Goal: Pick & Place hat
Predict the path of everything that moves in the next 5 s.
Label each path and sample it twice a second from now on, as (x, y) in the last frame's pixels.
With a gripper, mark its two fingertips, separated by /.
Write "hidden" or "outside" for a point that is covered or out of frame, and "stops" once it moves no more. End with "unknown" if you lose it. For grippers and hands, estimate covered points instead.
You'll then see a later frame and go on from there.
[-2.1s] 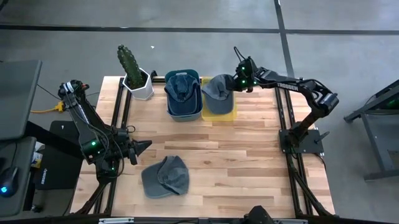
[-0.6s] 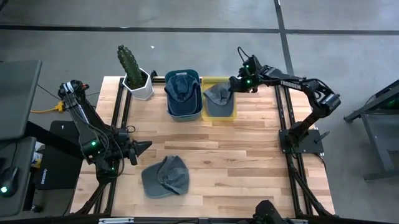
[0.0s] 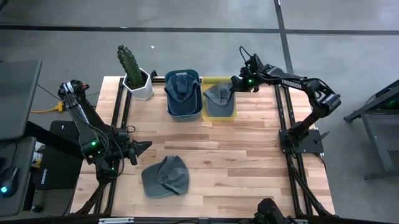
robot's left gripper: (152, 143)/(152, 143) (152, 143)/(152, 143) (152, 143)/(152, 143) (152, 143)/(152, 143) (152, 143)/(152, 143) (152, 143)/(152, 143) (152, 143)/(152, 143) (152, 144)/(152, 144) (149, 154)/(149, 154) (152, 156)/(152, 156) (159, 154)/(159, 160)
robot's right gripper: (229, 90)/(235, 91) (234, 89)/(240, 90) (238, 86)/(242, 85) (240, 83)/(240, 83) (235, 82)/(235, 82) (233, 87)/(233, 87) (232, 86)/(232, 86) (236, 77)/(236, 77) (241, 84)/(241, 84) (241, 106)/(241, 106) (239, 115)/(239, 115)

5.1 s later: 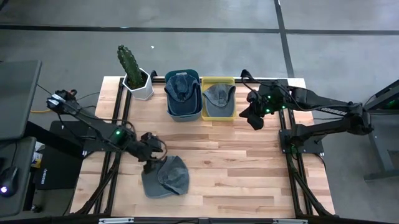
gray baseball cap: (166, 177) (166, 177) (166, 177) (166, 177) (166, 177) (165, 177) (165, 177) (165, 177) (169, 175) (178, 171) (190, 161)
robot's left gripper: (161, 153)/(162, 161) (161, 157)/(165, 169) (159, 158)/(165, 169) (156, 161)/(163, 172) (156, 166)/(159, 171) (157, 171)/(157, 171) (157, 171)/(157, 171) (157, 171)/(157, 171) (161, 169)/(161, 169) (169, 167)/(169, 167) (183, 158)/(183, 158)
robot's right gripper: (239, 116)/(239, 116) (239, 117)/(239, 117) (240, 117)/(240, 117) (240, 118)/(240, 118) (240, 117)/(240, 117) (240, 116)/(240, 116) (240, 116)/(240, 116) (241, 117)/(242, 116) (245, 118)/(245, 117) (248, 111)/(249, 109) (252, 116)/(253, 115)

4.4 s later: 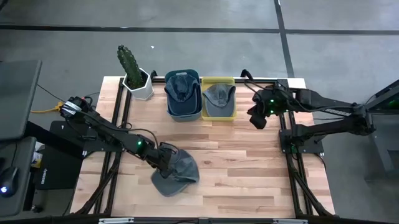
gray baseball cap: (175, 173) (188, 163) (200, 152) (209, 145) (211, 142) (213, 138) (212, 127) (210, 109) (211, 101) (211, 97) (211, 95)
robot's left gripper: (167, 168)/(167, 168) (181, 160)/(181, 160) (192, 152)/(192, 152) (198, 144)/(198, 144) (200, 142)/(200, 142) (201, 139)/(201, 139) (204, 133)/(204, 133) (197, 113)/(197, 113) (199, 104)/(199, 104) (199, 102)/(199, 102) (199, 100)/(199, 100)
robot's right gripper: (246, 114)/(247, 112) (253, 115)/(254, 114) (251, 118)/(252, 117) (251, 117)/(252, 116) (251, 117)/(252, 116) (251, 117)/(252, 116) (251, 117)/(252, 116) (247, 113)/(248, 112) (245, 112)/(246, 110) (242, 112)/(244, 106) (231, 107)/(234, 101)

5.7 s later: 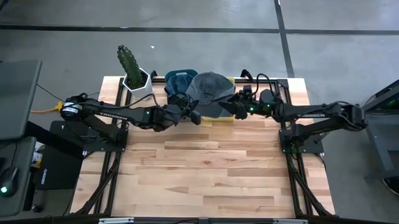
gray baseball cap: (211, 95) (211, 94) (213, 93) (214, 93) (214, 93) (214, 93) (215, 93) (216, 94) (217, 96) (219, 95) (221, 95)
robot's left gripper: (198, 100)/(198, 100) (198, 100)/(198, 100) (200, 98)/(200, 98) (201, 96)/(201, 96) (201, 97)/(201, 97) (201, 97)/(201, 97) (201, 97)/(202, 98) (200, 98)/(204, 102) (189, 92)/(198, 100) (177, 93)/(186, 100) (174, 97)/(183, 104)
robot's right gripper: (219, 103)/(221, 98) (220, 94)/(222, 92) (220, 93)/(223, 92) (220, 94)/(222, 93) (220, 95)/(222, 94) (221, 95)/(221, 95) (220, 96)/(220, 96) (220, 96)/(220, 96) (220, 99)/(221, 99) (225, 101)/(225, 101) (228, 97)/(228, 97)

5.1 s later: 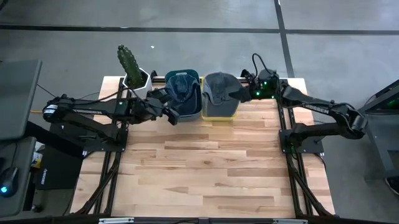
robot's left gripper: (174, 97)/(182, 104) (172, 105)/(178, 110) (172, 111)/(175, 118) (162, 108)/(163, 114) stops
robot's right gripper: (229, 95)/(229, 95) (237, 89)/(237, 89) (231, 88)/(231, 88) (229, 86)/(229, 86) (226, 89)/(226, 89) (226, 92)/(226, 92) (224, 93)/(229, 93) (229, 92)/(235, 92) (237, 84)/(239, 84) (226, 82)/(226, 82) (225, 87)/(225, 87)

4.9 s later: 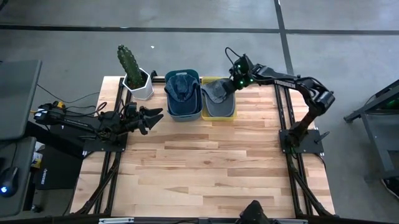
robot's left gripper: (162, 110)/(163, 115) (162, 109)/(162, 115) (158, 112)/(157, 116) (159, 116)/(160, 119) (157, 117)/(157, 117) (157, 130)/(157, 130) (158, 125)/(158, 125) stops
robot's right gripper: (226, 87)/(226, 87) (227, 81)/(227, 81) (247, 96)/(247, 96) (252, 107)/(252, 107) (250, 115)/(250, 115) (244, 124)/(244, 124) (242, 123)/(242, 123) (247, 124)/(247, 124) (250, 125)/(250, 125) (250, 134)/(250, 134) (251, 140)/(251, 140)

